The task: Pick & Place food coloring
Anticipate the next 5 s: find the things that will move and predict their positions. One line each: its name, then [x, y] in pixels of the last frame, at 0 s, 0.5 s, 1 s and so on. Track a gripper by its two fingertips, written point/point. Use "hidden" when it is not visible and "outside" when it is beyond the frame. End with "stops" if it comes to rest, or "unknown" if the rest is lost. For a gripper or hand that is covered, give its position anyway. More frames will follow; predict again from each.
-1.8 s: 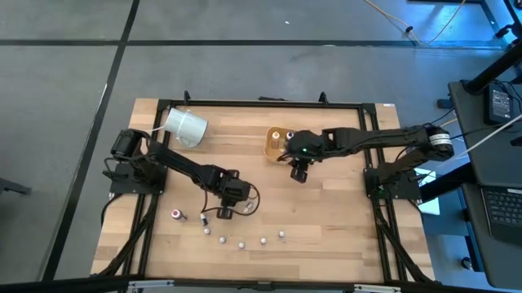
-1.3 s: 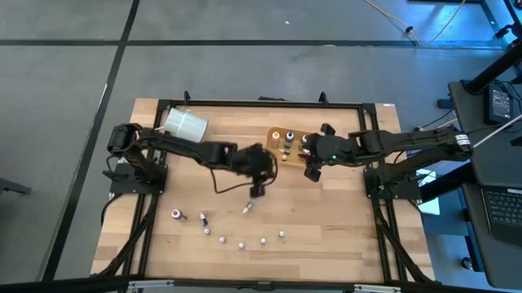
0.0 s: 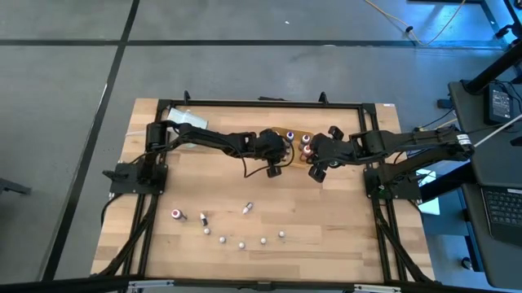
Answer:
robot's left gripper: [283, 152]/[284, 157] [282, 149]/[283, 154] [281, 150]/[282, 155] [270, 176]/[271, 188] [257, 193]/[261, 204] [247, 204]/[252, 213] [246, 203]/[251, 210] [256, 202]/[258, 205] [285, 158]/[287, 162] [285, 147]/[287, 150] [283, 148]/[285, 151]
robot's right gripper: [307, 157]/[311, 150] [307, 157]/[311, 150] [304, 156]/[308, 149] [293, 156]/[295, 148] [283, 164]/[285, 156] [281, 167]/[282, 159] [281, 168]/[282, 159] [291, 166]/[292, 157] [312, 156]/[314, 148] [326, 151]/[328, 143] [326, 151]/[328, 143]

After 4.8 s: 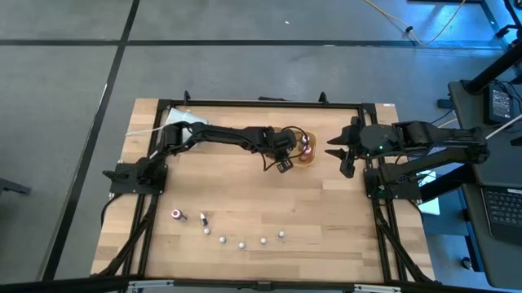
small white-capped food coloring bottle: [281, 234] [281, 234] [281, 234] [281, 234] [281, 234] [281, 234] hidden hidden [283, 202] [282, 151] hidden
robot's left gripper: [283, 149]/[285, 153] [283, 148]/[285, 152] [283, 148]/[286, 153] [290, 150]/[293, 156] [278, 185]/[279, 192] [275, 201]/[274, 209] [273, 201]/[273, 209] [272, 201]/[272, 209] [272, 202]/[272, 209] [272, 195]/[273, 203] [272, 193]/[273, 200]
robot's right gripper: [326, 151]/[328, 143] [326, 151]/[328, 143] [325, 152]/[328, 144] [319, 160]/[319, 152] [296, 206]/[294, 197] [287, 237]/[283, 229] [284, 240]/[281, 232] [283, 239]/[281, 235] [283, 226]/[282, 222] [284, 156]/[286, 152] [277, 153]/[278, 149]

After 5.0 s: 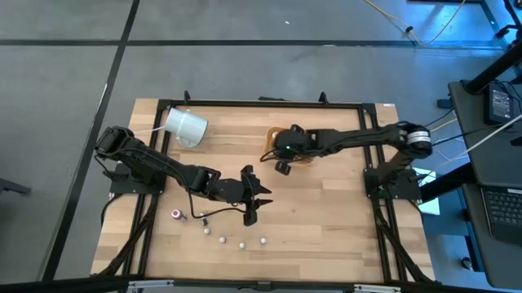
robot's left gripper: [272, 193]/[273, 200] [271, 193]/[272, 200] [271, 193]/[272, 200] [271, 193]/[272, 200] [271, 193]/[272, 200] [271, 193]/[272, 200] [271, 193]/[272, 200] [271, 194]/[271, 201] [254, 211]/[254, 218] [248, 222]/[247, 229] [247, 225]/[246, 232]
robot's right gripper: [277, 153]/[278, 149] [273, 153]/[275, 149] [274, 153]/[275, 149] [274, 153]/[276, 149] [273, 154]/[275, 150] [273, 154]/[275, 150] [273, 154]/[275, 150] [272, 155]/[276, 148] [268, 184]/[269, 173] [268, 228]/[265, 216] [266, 246]/[262, 236]

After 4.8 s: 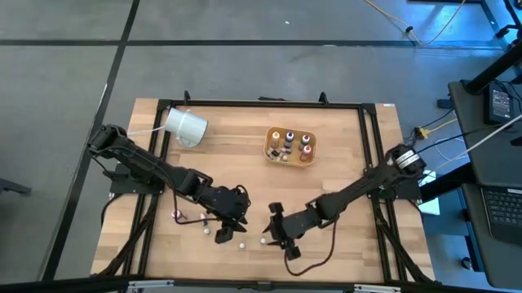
small white-capped food coloring bottle: [263, 241] [263, 241] [263, 241] [263, 242] [269, 210] [280, 162] hidden hidden hidden [274, 152] [274, 152]
robot's left gripper: [247, 224]/[246, 231] [247, 224]/[246, 231] [248, 223]/[247, 230] [248, 223]/[247, 230] [248, 223]/[247, 230] [253, 221]/[252, 228] [256, 213]/[256, 221] [256, 213]/[256, 220] [257, 212]/[257, 221] [259, 219]/[255, 233] [248, 229]/[243, 243]
robot's right gripper: [267, 243]/[263, 232] [265, 248]/[262, 238] [264, 245]/[263, 240] [264, 244]/[263, 241] [266, 221]/[266, 217] [287, 157]/[288, 154] [285, 149]/[286, 146] [281, 156]/[283, 153] [281, 159]/[283, 154] [276, 158]/[279, 149] [276, 174]/[279, 165]

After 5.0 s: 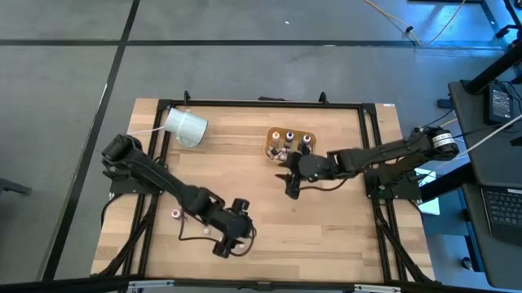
robot's left gripper: [248, 229]/[243, 243] [245, 238]/[240, 250] [246, 238]/[241, 250] [247, 242]/[243, 249] [247, 244]/[245, 248] [245, 242]/[243, 248] [243, 244]/[242, 248] [262, 226]/[261, 231] [290, 174]/[291, 178] [284, 148]/[285, 151] [280, 150]/[281, 154]
robot's right gripper: [276, 174]/[279, 165] [277, 186]/[281, 177] [279, 189]/[282, 180] [280, 189]/[283, 180] [282, 189]/[285, 180] [283, 189]/[286, 180] [283, 189]/[286, 180] [295, 182]/[298, 173] [316, 171]/[320, 161] [322, 157]/[327, 147] [322, 157]/[327, 147]

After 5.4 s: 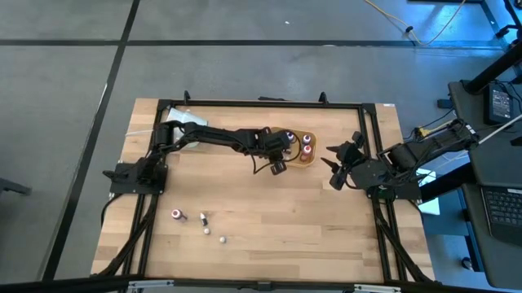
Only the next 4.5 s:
robot's left gripper: [280, 150]/[282, 155] [277, 154]/[279, 159] [244, 178]/[245, 183] [225, 213]/[227, 219] [227, 227]/[228, 234] [233, 228]/[234, 243] [224, 232]/[225, 245] [223, 233]/[224, 243] [224, 235]/[224, 242] [228, 238]/[228, 242]
robot's right gripper: [322, 158]/[327, 149] [321, 158]/[327, 149] [320, 158]/[325, 149] [310, 163]/[316, 154] [303, 170]/[308, 160] stops

